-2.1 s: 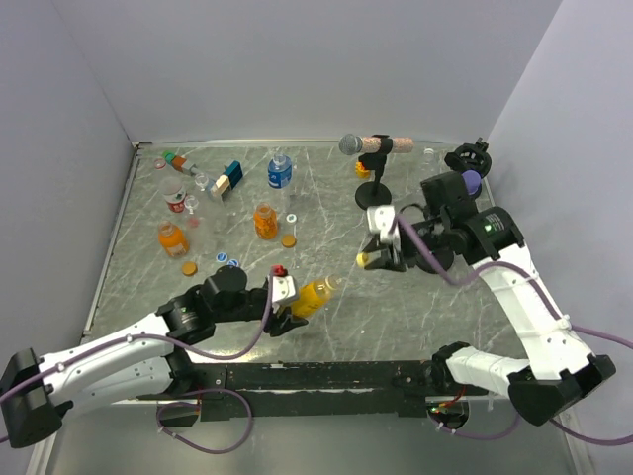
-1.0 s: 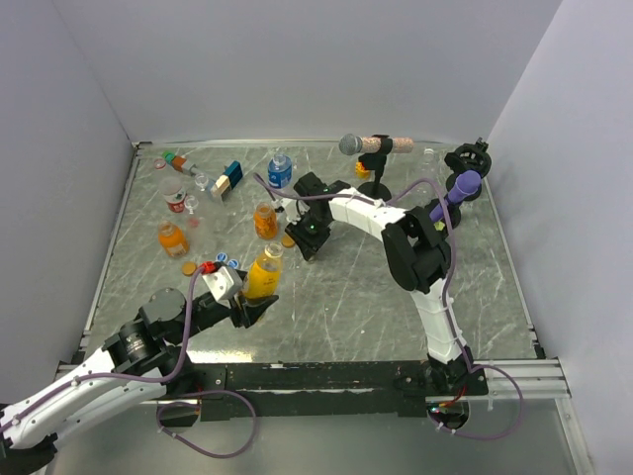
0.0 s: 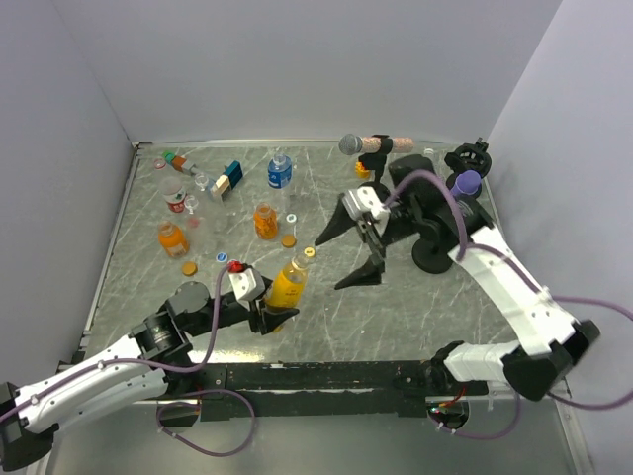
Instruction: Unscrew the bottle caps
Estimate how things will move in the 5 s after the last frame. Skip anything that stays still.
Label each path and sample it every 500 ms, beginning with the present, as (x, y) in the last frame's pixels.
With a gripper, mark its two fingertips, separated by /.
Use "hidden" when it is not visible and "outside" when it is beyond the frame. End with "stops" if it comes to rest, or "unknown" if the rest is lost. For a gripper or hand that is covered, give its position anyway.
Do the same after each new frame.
tall yellow juice bottle: (287, 289) (293, 289) (296, 281) (297, 281) (301, 281) (310, 265) (316, 237) (314, 227) (312, 216) stops
robot's left gripper: (290, 288)/(298, 308) (298, 286)/(306, 306) (301, 279)/(310, 298) (303, 278)/(312, 296) (294, 261)/(311, 294) (276, 261)/(297, 294) (263, 264)/(285, 296) (255, 263)/(279, 294) stops
robot's right gripper: (333, 285)/(315, 244) (312, 291)/(297, 259) (303, 290)/(291, 258) (297, 280)/(291, 263) (299, 282)/(295, 265) (310, 258)/(310, 240) (310, 230)/(314, 213) (306, 209)/(313, 194) (302, 206)/(310, 192) (303, 211)/(312, 195) (309, 210)/(323, 185)

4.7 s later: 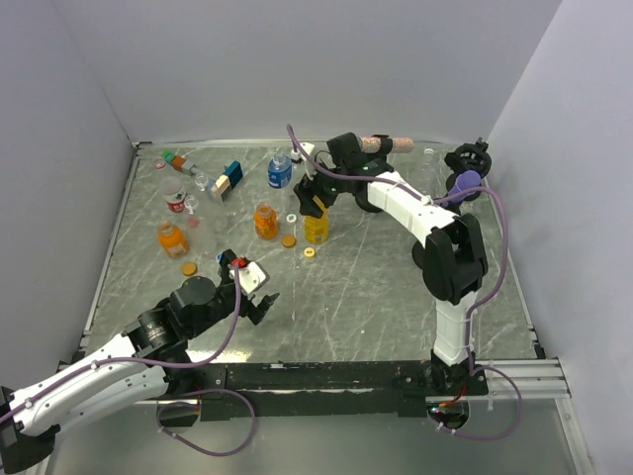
clear plastic bottle: (426, 176) (426, 176) hidden hidden hidden hidden hidden hidden hidden (417, 190) (413, 199)
white bottle cap: (428, 151) (428, 151) hidden hidden hidden hidden hidden hidden hidden hidden (407, 170)
robot's left gripper: (253, 263)/(277, 292) (251, 261)/(276, 291) (247, 259)/(274, 287) (241, 256)/(269, 281) stops
robot's right gripper: (302, 212)/(313, 192) (326, 198)/(342, 170) (365, 209)/(386, 182) (369, 209)/(395, 191) (380, 205)/(411, 196) (398, 194)/(430, 191) (406, 182)/(436, 181) (411, 183)/(440, 183) (410, 192)/(434, 192) (410, 194)/(427, 194) (404, 208)/(422, 208)

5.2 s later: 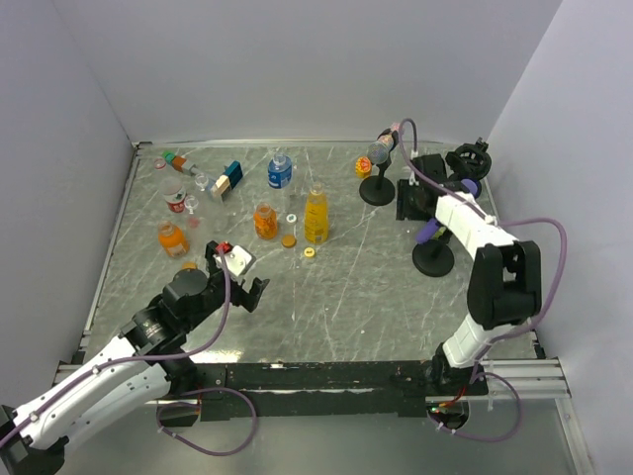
clear plastic bottle: (411, 203) (406, 214) (399, 223) (387, 248) (366, 274) (355, 288) (350, 293) (348, 291) (347, 290) (350, 290) (352, 292)
white bottle cap: (407, 170) (392, 182) (382, 191) (360, 220) (326, 257) (310, 277) (303, 282) (301, 280) (300, 277) (304, 276) (305, 281)
robot's left gripper: (239, 255)/(268, 279) (241, 256)/(269, 280) (245, 255)/(273, 279) (276, 254)/(297, 269) (282, 250)/(300, 258) (295, 264)/(303, 274) (302, 278)/(304, 285) (303, 282)/(304, 285) (300, 277)/(303, 281) (303, 274)/(306, 278) (291, 266)/(299, 291)
robot's right gripper: (401, 217)/(418, 217) (391, 227)/(409, 227) (387, 239)/(404, 237) (389, 268)/(405, 260) (388, 300)/(393, 281) (378, 309)/(377, 287) (376, 309)/(374, 288) (374, 307)/(373, 286) (354, 305)/(349, 269) (332, 298)/(330, 283) (336, 302)/(333, 287)

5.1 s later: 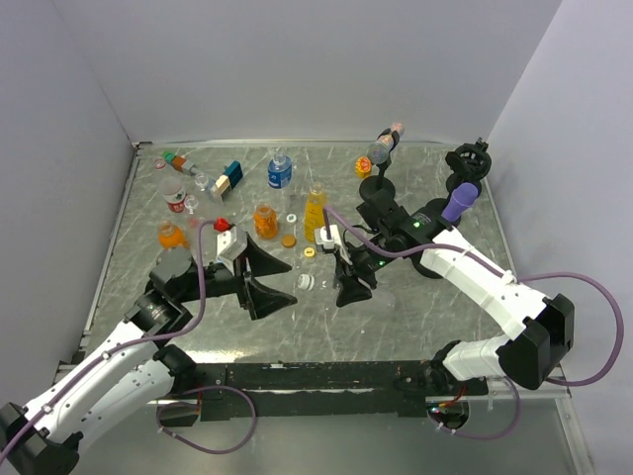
white bottle cap: (306, 282) (307, 286) (308, 288) (308, 286) (308, 285) (308, 286) (310, 292) stops
robot's left gripper: (290, 268)/(297, 297) (300, 272)/(302, 298) (303, 276)/(305, 297) (305, 285)/(306, 294) (298, 287)/(301, 288) (294, 287)/(309, 294) (295, 282)/(300, 320) (307, 281)/(308, 308) (308, 290)/(309, 300) (304, 292)/(306, 293) (291, 289)/(307, 302)

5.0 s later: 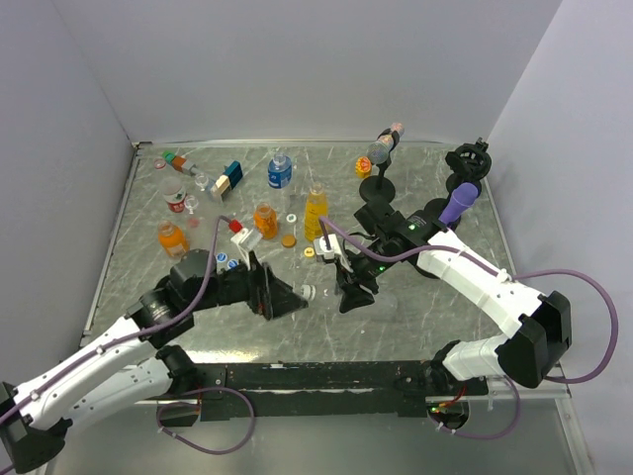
robot's left gripper: (291, 289)/(307, 302) (296, 279)/(301, 320) (307, 281)/(309, 307) (309, 293)/(310, 298) (315, 299)/(318, 298) (316, 297)/(326, 287) (299, 296)/(315, 305) (291, 270)/(298, 311) (307, 271)/(309, 301) (310, 289)/(310, 298) (311, 287)/(315, 289)

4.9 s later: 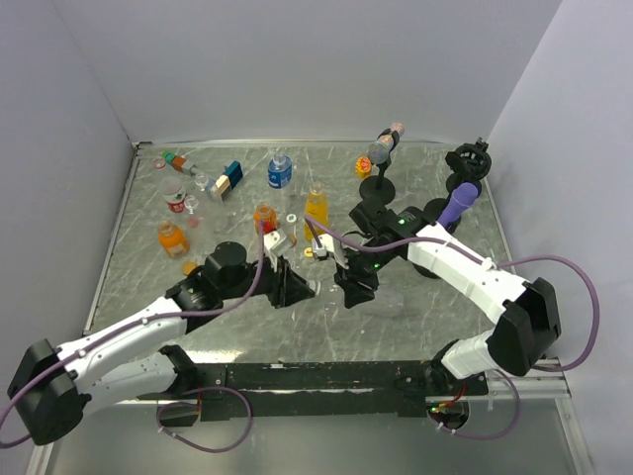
clear plastic bottle: (362, 297) (361, 288) (361, 283) (359, 277) (358, 276) (356, 275) (356, 276) (356, 276) (352, 277) (329, 269) (316, 259)
white bottle cap: (313, 288) (311, 272) (300, 267) hidden hidden hidden hidden (280, 274) stops
robot's left gripper: (310, 288)/(314, 293) (311, 273)/(314, 270) (298, 272)/(303, 269) (270, 280)/(277, 279) (267, 271)/(291, 269) (291, 255)/(305, 273) (319, 263)/(328, 283) (320, 255)/(329, 267) (325, 259)/(328, 264) (302, 241)/(308, 246) (313, 236)/(321, 241)
robot's right gripper: (346, 305)/(344, 290) (345, 295)/(345, 280) (348, 290)/(348, 274) (349, 284)/(350, 269) (347, 282)/(348, 268) (343, 281)/(342, 268) (341, 285)/(339, 271) (341, 285)/(338, 271) (343, 291)/(339, 269) (363, 257)/(373, 225) (372, 265)/(384, 234)

